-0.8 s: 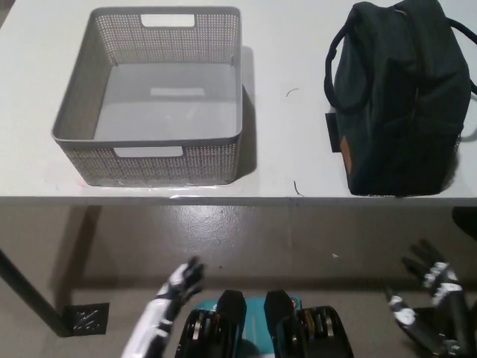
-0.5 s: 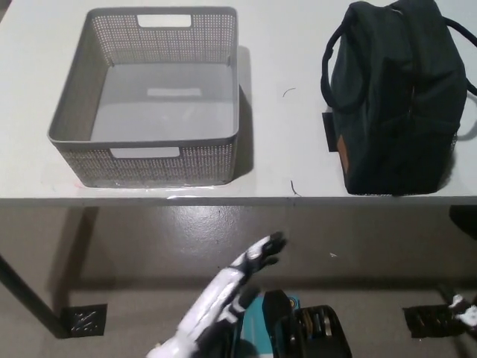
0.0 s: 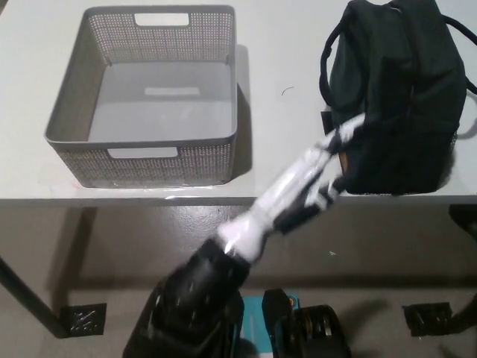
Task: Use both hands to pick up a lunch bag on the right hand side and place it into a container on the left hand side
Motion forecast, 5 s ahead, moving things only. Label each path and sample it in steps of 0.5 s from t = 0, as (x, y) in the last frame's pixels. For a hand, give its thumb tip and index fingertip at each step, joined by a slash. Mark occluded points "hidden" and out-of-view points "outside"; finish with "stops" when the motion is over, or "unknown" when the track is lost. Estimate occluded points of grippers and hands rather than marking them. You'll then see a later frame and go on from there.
black lunch bag: (399, 97) (399, 97) (399, 97) (399, 97) (399, 97) (396, 91) (385, 88) (375, 89) (368, 90) (380, 86) (380, 58)
left hand: (352, 174)/(380, 113) (367, 88)/(383, 55) (376, 14)/(383, 9) (334, 0)/(344, 0) (287, 0)/(293, 9) (331, 52)/(339, 66) (352, 73)/(350, 85) (339, 69)/(341, 81) (330, 65)/(336, 78) (343, 58)/(347, 72) (341, 31)/(346, 41)
right hand: outside (460, 138)/(476, 116) outside outside outside (460, 85)/(467, 74) (433, 86)/(440, 78) (406, 86)/(417, 79) (386, 86)/(401, 79) (397, 77)/(413, 72) (397, 44)/(415, 41)

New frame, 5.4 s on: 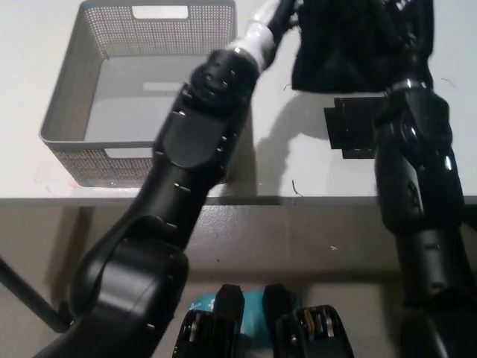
black lunch bag: (359, 7) (271, 0) (189, 2) (165, 31) (153, 61) (144, 70) stops
left hand: (297, 0)/(303, 0) (198, 0)/(206, 0) (108, 0)/(119, 0) (88, 2)/(99, 5) (89, 26)/(98, 33) (34, 61)/(38, 59) (4, 49)/(26, 35) (51, 130)/(86, 103) (88, 242)/(126, 209) (101, 319)/(143, 288) (100, 326)/(132, 300)
right hand: (375, 0)/(395, 0) (285, 0)/(309, 0) (193, 0)/(223, 0) (150, 4)/(192, 0) (135, 53)/(181, 34) (197, 100)/(223, 55) (273, 81)/(303, 21) (326, 152)/(359, 77) (341, 255)/(364, 184) (331, 324)/(347, 276) (326, 325)/(337, 298)

